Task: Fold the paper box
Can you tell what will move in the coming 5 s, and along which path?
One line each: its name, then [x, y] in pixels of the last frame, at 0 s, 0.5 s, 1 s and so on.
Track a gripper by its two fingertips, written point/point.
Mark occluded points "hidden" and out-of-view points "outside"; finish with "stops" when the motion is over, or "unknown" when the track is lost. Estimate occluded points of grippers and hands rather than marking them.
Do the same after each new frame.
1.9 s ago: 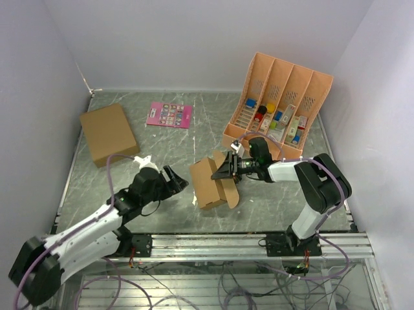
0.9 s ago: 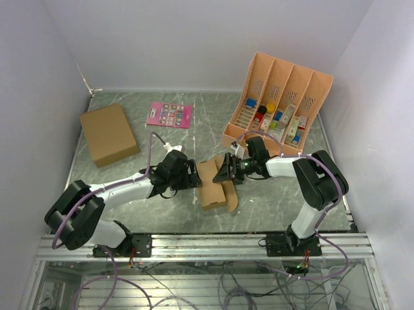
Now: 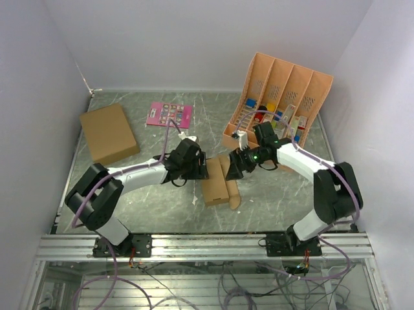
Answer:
small brown cardboard box: [218, 181] [220, 176] [216, 176] [211, 178] stops
robot's left gripper: [194, 175]/[207, 175] [200, 168]/[209, 169] [197, 164]/[207, 166] [191, 166]/[204, 169] [184, 173]/[197, 174] [187, 179]/[201, 180] [187, 183]/[201, 184] [190, 181]/[202, 182] stops
robot's right gripper: [226, 178]/[235, 171] [238, 185]/[238, 184] [226, 188]/[225, 187] [216, 196]/[216, 194] [230, 218]/[224, 208] [222, 214]/[217, 206] [220, 208]/[218, 205] [221, 205]/[220, 203] [221, 200]/[220, 198] [221, 198]/[220, 197] [222, 196]/[222, 195]

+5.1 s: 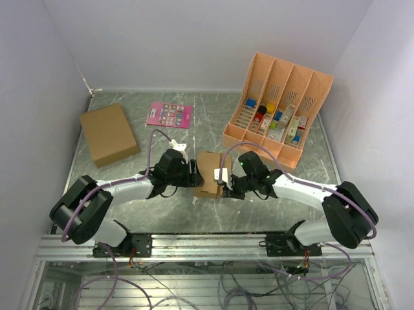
small brown cardboard box: [212, 175] [212, 175] [212, 175] [212, 175] [212, 175] [212, 175] [212, 175] [212, 175] [212, 177] [211, 182] [211, 184]
robot's left gripper: [192, 180]/[203, 181] [192, 180]/[203, 181] [192, 180]/[203, 181] [192, 180]/[203, 181] [193, 181]/[204, 181] [188, 181]/[202, 181] [187, 183]/[187, 183] [192, 200]/[192, 200] [194, 194]/[195, 194] [184, 186]/[185, 186] [192, 169]/[194, 169]
robot's right gripper: [222, 196]/[222, 195] [222, 196]/[222, 195] [223, 196]/[223, 195] [222, 196]/[222, 195] [217, 196]/[217, 195] [219, 195]/[219, 191] [226, 174]/[226, 173] [217, 147]/[217, 146] [221, 154]/[221, 154] [231, 172]/[231, 171] [233, 196]/[233, 195]

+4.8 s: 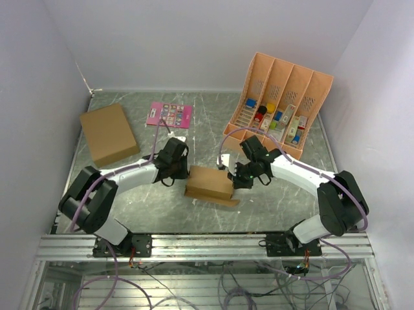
robot's left gripper: [187, 176]/[188, 176] [201, 160]/[203, 161] [187, 146]/[192, 147] [210, 197]/[215, 210] [219, 214]/[223, 228] [223, 206]/[226, 218] [226, 205]/[228, 215] [225, 204]/[227, 213] [224, 206]/[225, 213] [225, 208]/[225, 210] [225, 206]/[225, 206]
robot's right gripper: [234, 188]/[234, 187] [232, 198]/[232, 197] [233, 198]/[231, 187] [235, 181]/[236, 166] [240, 180]/[243, 167] [239, 180]/[242, 168] [235, 182]/[239, 175] stops

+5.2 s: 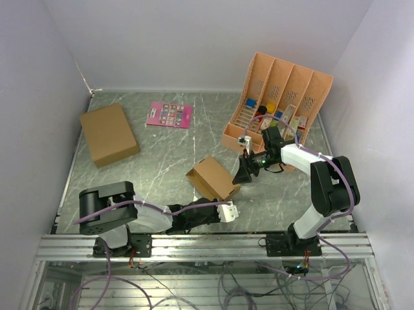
robot's left gripper: [225, 206]/[225, 206] [224, 205]/[224, 205] [222, 203]/[222, 203] [221, 202]/[221, 202] [220, 202]/[220, 202] [218, 202]/[218, 202] stops

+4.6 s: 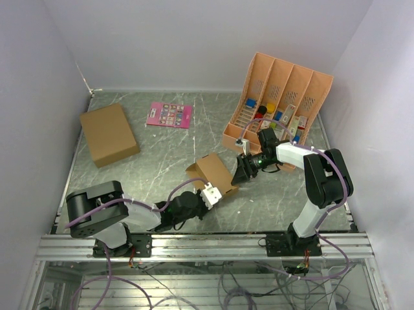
robot's left gripper: [216, 201]/[216, 201] [216, 200]/[216, 200] [216, 200]/[216, 200] [215, 200]/[215, 200] [215, 200]/[215, 200] [215, 200]/[215, 200] [216, 199]/[216, 199] [217, 198]/[217, 198] [218, 197]/[218, 197] [216, 192]/[220, 196] [191, 177]/[197, 179]

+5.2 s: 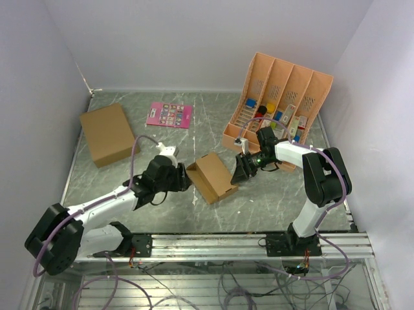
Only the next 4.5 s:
robot's left gripper: [183, 182]/[192, 182] [180, 193]/[193, 185] [187, 181]/[199, 170] [196, 171]/[202, 165] [196, 173]/[206, 164] [200, 190]/[212, 181] [213, 190]/[216, 187] [211, 193]/[218, 187] [214, 195]/[217, 192] [210, 195]/[220, 191]

